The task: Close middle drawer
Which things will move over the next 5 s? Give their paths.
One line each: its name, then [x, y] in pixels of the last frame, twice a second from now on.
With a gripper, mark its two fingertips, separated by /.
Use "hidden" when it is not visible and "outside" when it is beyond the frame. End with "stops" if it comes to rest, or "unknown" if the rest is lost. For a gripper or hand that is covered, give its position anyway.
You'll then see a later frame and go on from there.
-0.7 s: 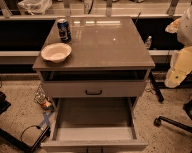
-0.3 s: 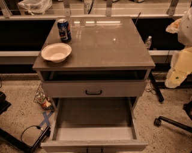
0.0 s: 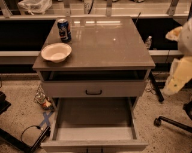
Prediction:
robot gripper: [166, 36]/[165, 92] [172, 70]/[165, 124] [171, 93]/[164, 134] [167, 111]/[164, 133] [163, 129]/[163, 131] [158, 133]/[157, 136] [152, 144]/[151, 145] outside outside [116, 152]/[116, 152] [112, 150]/[112, 152]

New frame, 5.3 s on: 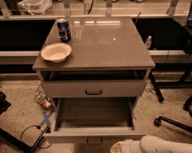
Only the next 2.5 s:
grey drawer with black handle: [94, 116] [94, 110] [94, 107] [94, 107] [94, 104] [94, 100]
robot gripper: [111, 149]/[111, 151] [106, 137]/[106, 140] [104, 132]/[103, 134] [103, 130]/[103, 132] [104, 125]/[103, 127] [104, 122]/[103, 124]

